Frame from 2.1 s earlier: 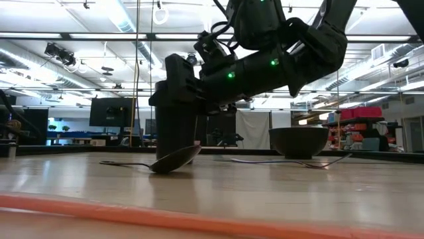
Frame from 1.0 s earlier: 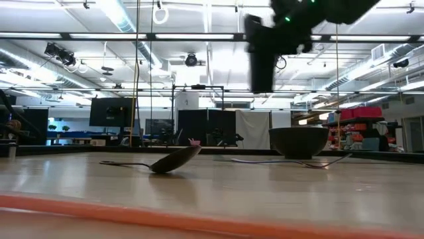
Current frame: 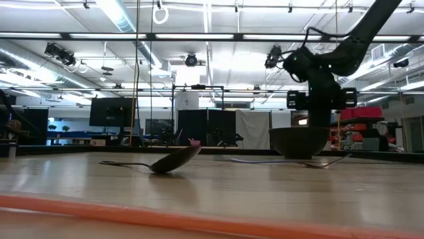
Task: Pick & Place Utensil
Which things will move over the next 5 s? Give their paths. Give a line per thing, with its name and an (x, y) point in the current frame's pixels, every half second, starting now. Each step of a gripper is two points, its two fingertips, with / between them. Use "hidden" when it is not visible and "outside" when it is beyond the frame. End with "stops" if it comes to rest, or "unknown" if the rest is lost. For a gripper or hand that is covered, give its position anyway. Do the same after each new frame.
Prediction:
black cup: (319, 118) (320, 124) (322, 130) (327, 133) stops
robot's right gripper: (307, 108)/(330, 108) (311, 116)/(334, 115) (311, 123)/(333, 122) (316, 122)/(339, 123) (313, 126)/(342, 125) (310, 131)/(338, 132) (311, 130)/(339, 132) (313, 133)/(342, 134) (310, 125)/(339, 128) (310, 118)/(337, 121) (286, 92)/(308, 103)

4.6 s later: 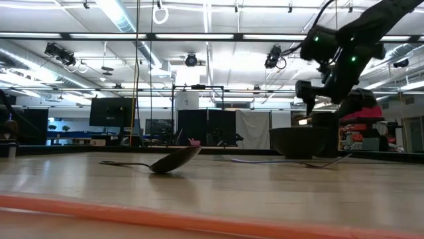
iridescent metal fork: (292, 161) (292, 161) (292, 161) (292, 161) (292, 161) (291, 161) (291, 161) (288, 136) (268, 74) (284, 100) (286, 120)
robot's right gripper: (307, 115)/(333, 119) (275, 79)/(294, 95) (266, 116)/(278, 125) (266, 156)/(276, 157) (272, 167)/(278, 166) (282, 171)/(285, 170) (287, 171)/(288, 170) (272, 137)/(273, 137) (268, 76)/(269, 77) (284, 108)/(284, 108) (284, 120)/(284, 120)

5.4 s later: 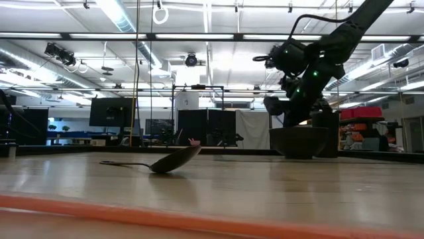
iridescent metal fork: (284, 125) (283, 129) (282, 133) stops
robot's right gripper: (284, 128)/(285, 128) (284, 135)/(284, 135) (282, 136)/(284, 136) (282, 136)/(283, 136) (280, 136)/(285, 137) (275, 120)/(286, 121) (248, 65)/(258, 69) (177, 74)/(192, 79) (136, 151)/(152, 148) (134, 169)/(146, 166) (157, 167)/(159, 167)

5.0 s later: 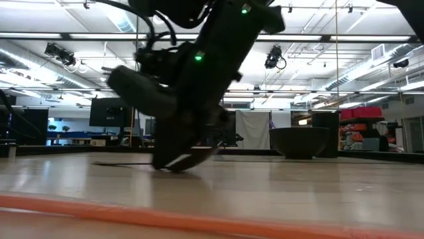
dark metal spoon: (162, 161) (270, 103) (300, 138) (323, 165) (322, 165) (319, 161) (308, 137) (297, 114) (289, 99) (287, 119) (285, 130)
robot's right gripper: (157, 167)/(159, 167) (263, 110)/(265, 109) (301, 153)/(302, 152) (304, 169)/(312, 166) (284, 171)/(290, 170) (291, 179)/(295, 178) (287, 139)/(289, 139) (278, 76)/(280, 76) (282, 95)/(283, 95) (283, 123)/(285, 122) (280, 128)/(281, 127)

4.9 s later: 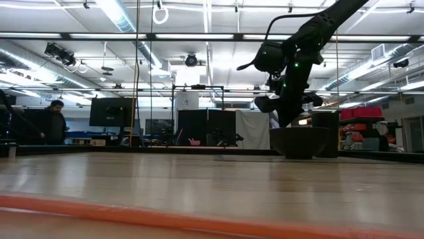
orange straw: (205, 222) (205, 222) (205, 222) (205, 222) (205, 222) (205, 222) (205, 222) (205, 222) (206, 222) (208, 222) (212, 151)
robot's right gripper: (281, 127)/(282, 127) (279, 129)/(280, 129) (279, 131)/(281, 131) (278, 132)/(281, 131) (277, 130)/(280, 130) (256, 90)/(259, 91) (206, 32)/(209, 37) (183, 76)/(181, 85) outside/(340, 180) outside/(341, 223) (308, 159)/(303, 157)

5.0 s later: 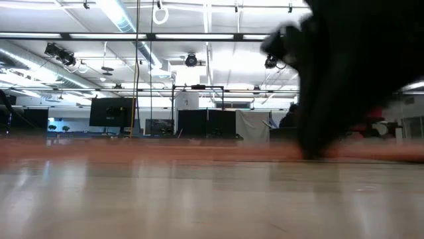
orange straw: (212, 151) (266, 9) (293, 35) (319, 61) (312, 69) (312, 70) (317, 78) (314, 88) (316, 94) (314, 100) (309, 108)
robot's right gripper: (308, 159)/(303, 157) (275, 12)/(275, 12) (301, 25)/(302, 25) (319, 67)/(320, 67) (318, 82)/(318, 82) (313, 79)/(313, 79) (316, 84)/(316, 84) (314, 99)/(314, 99) (318, 104)/(319, 105) (317, 104)/(320, 105) (313, 97)/(318, 97)

